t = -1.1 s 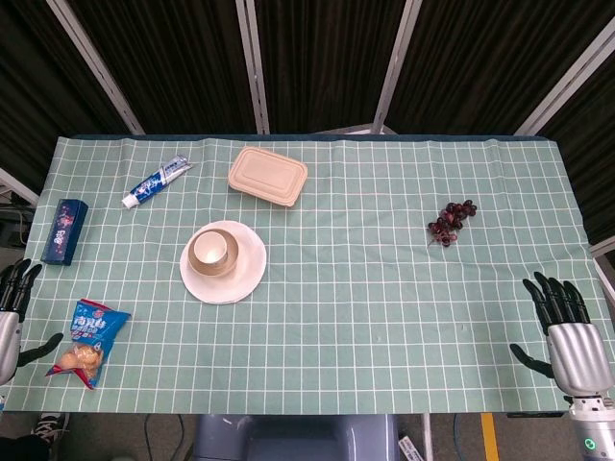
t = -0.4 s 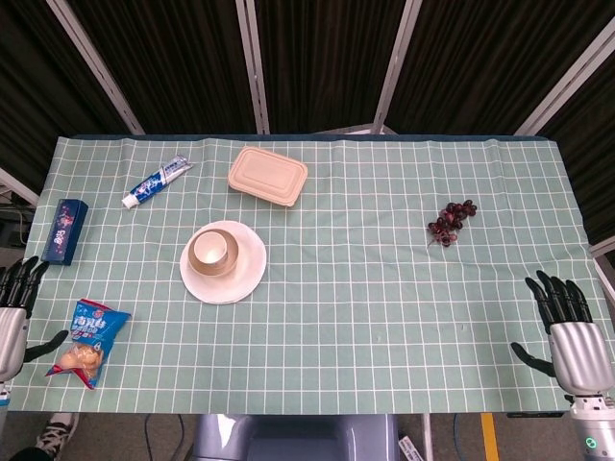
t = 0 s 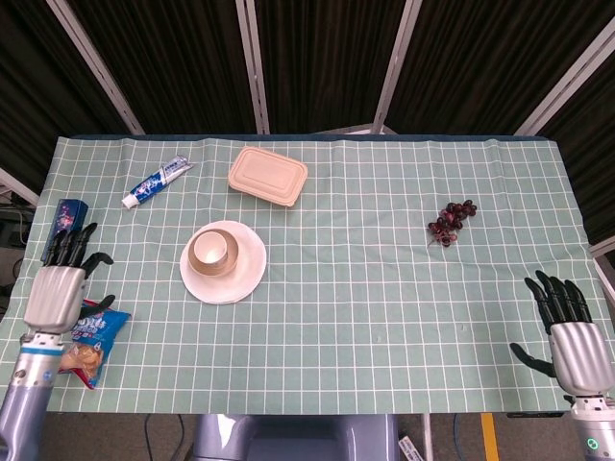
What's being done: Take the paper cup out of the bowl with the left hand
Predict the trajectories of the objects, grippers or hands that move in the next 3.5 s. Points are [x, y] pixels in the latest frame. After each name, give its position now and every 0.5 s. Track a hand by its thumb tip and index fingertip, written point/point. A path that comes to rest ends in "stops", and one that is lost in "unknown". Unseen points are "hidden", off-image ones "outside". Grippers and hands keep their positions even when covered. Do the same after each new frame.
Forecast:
white paper cup: [210, 248] [210, 248] [210, 248] [211, 248] [208, 248] [206, 297] [220, 324] [220, 326]
left robot hand: [112, 298]/[111, 261] [172, 271]/[175, 251] [194, 269]/[197, 255] [201, 263]/[203, 255] [197, 263]/[199, 259] [192, 313]/[195, 308] [205, 339]/[213, 327] [205, 343]/[230, 301]

